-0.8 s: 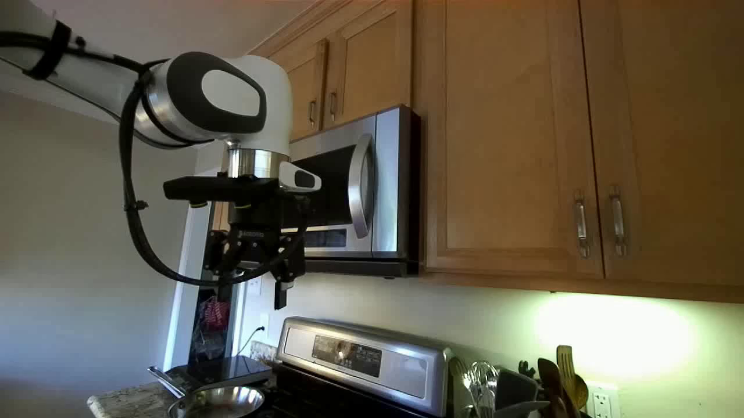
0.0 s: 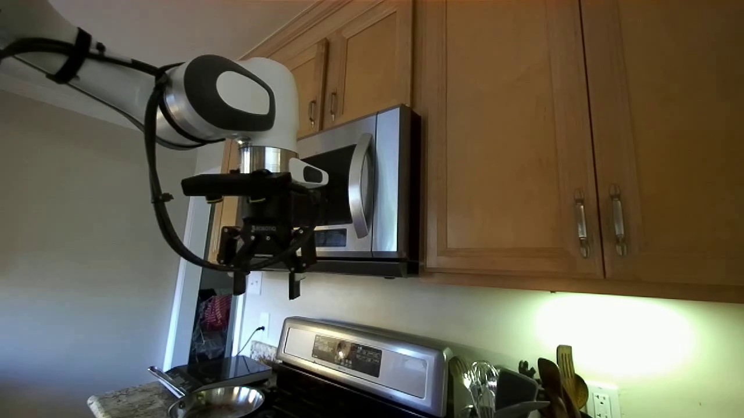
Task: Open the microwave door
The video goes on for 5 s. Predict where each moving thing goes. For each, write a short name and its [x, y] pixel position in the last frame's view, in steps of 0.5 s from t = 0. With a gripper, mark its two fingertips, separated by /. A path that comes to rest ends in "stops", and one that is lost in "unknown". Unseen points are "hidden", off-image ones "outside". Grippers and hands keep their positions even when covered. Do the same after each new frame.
stainless steel microwave door: [306, 197] [306, 197] [306, 197] [306, 197] [306, 197] [306, 197] [306, 197] [306, 197] [304, 196] [289, 191] [280, 189]
black two-finger gripper: [238, 294]/[293, 298] [311, 262]/[358, 257] [330, 252]/[369, 244] [332, 247]/[369, 239] [339, 223]/[371, 214] [345, 199]/[373, 189] [351, 192]/[370, 187] [355, 191]/[365, 188] [351, 190]/[360, 188] [316, 184]/[326, 181] [283, 208]/[303, 203]

